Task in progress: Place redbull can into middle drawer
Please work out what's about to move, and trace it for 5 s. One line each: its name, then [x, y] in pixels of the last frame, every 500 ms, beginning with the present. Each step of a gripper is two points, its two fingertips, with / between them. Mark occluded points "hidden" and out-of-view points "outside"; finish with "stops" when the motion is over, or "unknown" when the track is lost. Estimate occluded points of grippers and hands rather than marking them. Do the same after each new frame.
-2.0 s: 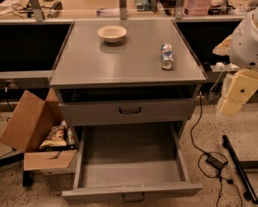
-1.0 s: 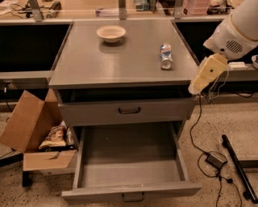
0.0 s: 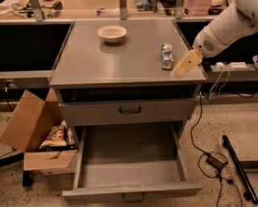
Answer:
redbull can: [167, 56] [167, 56] [167, 56] [167, 56] [167, 56] [166, 56] [165, 56] [163, 51] [164, 40] [156, 35] [154, 40]
robot gripper: [173, 77]/[173, 72] [169, 71]/[170, 67] [167, 64]/[167, 59] [162, 59]/[163, 55] [156, 56]/[158, 52] [154, 56]/[158, 52] [155, 58]/[163, 53] [158, 54]/[164, 49] [160, 44]/[165, 38] [155, 41]/[159, 34] [152, 46]/[157, 38]

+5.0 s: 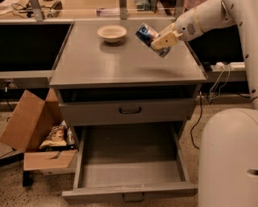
redbull can: [154, 40] [149, 49] [146, 65] [141, 79] [141, 85] [146, 108] [148, 135] [150, 153] [150, 158] [150, 164] [149, 168]
robot gripper: [152, 46]/[157, 38] [149, 57]/[152, 45] [146, 72]/[148, 59] [142, 86]/[144, 73] [142, 92]/[144, 79] [146, 115]/[148, 102] [148, 141]/[150, 129] [149, 159]/[151, 148] [149, 163]/[152, 152] [149, 169]/[153, 159] [148, 172]/[151, 163]

